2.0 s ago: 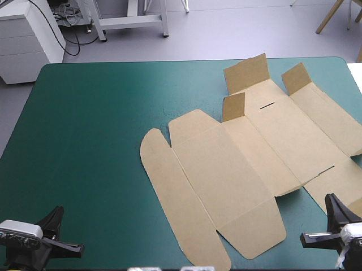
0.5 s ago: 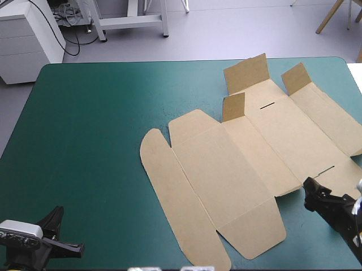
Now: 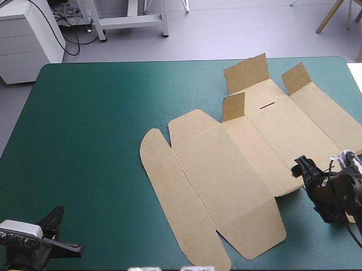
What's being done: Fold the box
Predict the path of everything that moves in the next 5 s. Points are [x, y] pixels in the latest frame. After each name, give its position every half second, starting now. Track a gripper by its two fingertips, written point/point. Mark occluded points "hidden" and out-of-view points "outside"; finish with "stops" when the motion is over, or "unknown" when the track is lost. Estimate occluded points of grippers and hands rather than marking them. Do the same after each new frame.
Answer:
brown cardboard box: [258, 160] [258, 160] [242, 157] [226, 153] [204, 167] [186, 177] [180, 178] stops
left gripper: [58, 207]/[62, 207] [58, 207]/[62, 207] [58, 207]/[62, 207] [58, 207]/[62, 207] [58, 207]/[62, 207] [58, 207]/[62, 207] [58, 207]/[62, 207] [58, 207]/[63, 207] [56, 206]/[65, 208] [49, 206]/[72, 209] [18, 189]/[59, 192]
right gripper: [294, 171]/[306, 199] [287, 175]/[300, 198] [280, 169]/[289, 182] [273, 161]/[277, 166] [238, 138]/[240, 141] [200, 127]/[201, 130] [182, 126]/[183, 130] [181, 119]/[183, 132] [176, 103]/[179, 126] [189, 97]/[182, 121] [236, 110]/[257, 114]

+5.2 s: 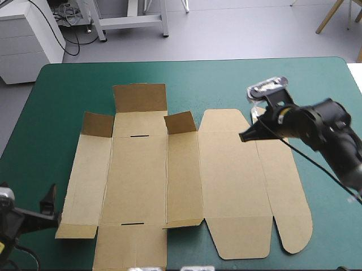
brown cardboard box: [180, 178] [180, 178] [180, 178] [180, 178] [180, 178] [181, 178] [185, 176] [188, 175] stops
left gripper: [5, 183]/[54, 185] [18, 149]/[58, 150] [35, 159]/[65, 160] [36, 173]/[56, 173] [46, 177]/[67, 177] [66, 180]/[86, 177] [78, 168]/[92, 165] [90, 157]/[99, 153] [99, 141]/[105, 137] [97, 120]/[108, 117] [77, 127]/[89, 125]
right gripper: [255, 115]/[287, 111] [286, 160]/[319, 152] [288, 166]/[322, 159] [286, 169]/[320, 161] [286, 169]/[320, 161] [285, 169]/[319, 162] [284, 169]/[318, 162] stops

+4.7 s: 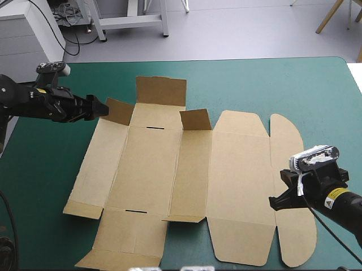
brown cardboard box: [188, 173] [188, 173] [188, 173] [190, 173] [190, 171] [189, 169] [190, 167] [201, 169] [210, 171] [212, 174] [194, 182]
left gripper: [97, 115]/[109, 111] [65, 134]/[78, 133] [82, 171]/[97, 169] [106, 173]/[121, 172] [111, 156]/[122, 157] [115, 139]/[123, 141] [125, 121]/[128, 124] [159, 107]/[161, 111] [176, 108]/[177, 112] [181, 113]/[181, 116] [178, 119]/[177, 123]

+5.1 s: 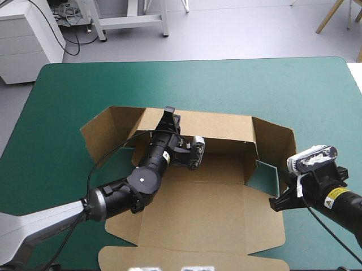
brown cardboard box: [192, 183] [190, 182] [189, 181] [189, 181] [188, 181] [186, 181] [184, 181] [182, 180] [183, 179] [182, 179] [179, 179]
left gripper: [177, 120]/[176, 124] [170, 118]/[170, 122] [168, 118]/[168, 122] [168, 118]/[168, 122] [167, 118]/[167, 122] [166, 117]/[166, 121] stops
right gripper: [282, 171]/[316, 164] [289, 165]/[324, 161] [276, 122]/[312, 120] [269, 97]/[302, 96] [262, 105]/[292, 105] [262, 121]/[290, 123] [259, 142]/[277, 141] [242, 155]/[254, 164] [235, 158]/[248, 167] [223, 158]/[249, 157] [223, 154]/[242, 152]

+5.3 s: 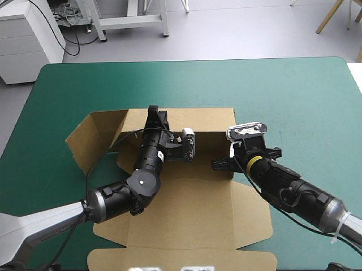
brown cardboard box: [176, 180] [187, 179] [200, 175] [203, 169] [203, 169] [203, 167] [203, 161] [203, 157] stops
left gripper: [163, 115]/[163, 121] [173, 109]/[172, 136] [183, 112]/[179, 142] [162, 111]/[160, 124] [94, 97]/[97, 98] [48, 107]/[52, 108] [44, 106]/[50, 118] stops
right gripper: [227, 151]/[236, 150] [238, 142]/[244, 141] [249, 126]/[254, 126] [245, 117]/[250, 116] [245, 117]/[250, 116] [247, 117]/[252, 116] [249, 116]/[255, 116] [247, 100]/[266, 100] [253, 84]/[283, 84] [264, 81]/[297, 80] [255, 102]/[285, 101]

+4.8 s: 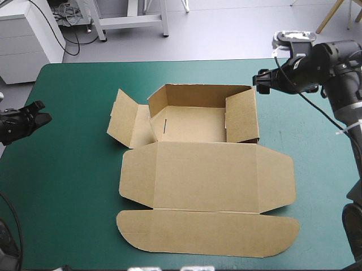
brown cardboard box: [203, 155] [203, 155] [203, 155] [205, 158] [206, 130] [196, 127] [184, 125] [195, 117] [205, 114] [209, 114] [197, 112]
left gripper: [44, 106]/[51, 118] [44, 104]/[51, 116] [44, 104]/[51, 116] [45, 106]/[53, 117] [52, 118]/[56, 121] [65, 118]/[68, 120] [78, 117]/[81, 120] [113, 107]/[114, 111] [134, 98]/[134, 102] [144, 97]/[144, 101] [154, 93]/[154, 97]
right gripper: [262, 91]/[293, 90] [244, 117]/[273, 117] [236, 126]/[265, 125] [248, 124]/[253, 123] [268, 80]/[274, 78] [257, 78]/[263, 77] [245, 78]/[251, 76] [251, 74]/[257, 73] [256, 74]/[263, 73] [259, 75]/[265, 74] [246, 76]/[252, 75]

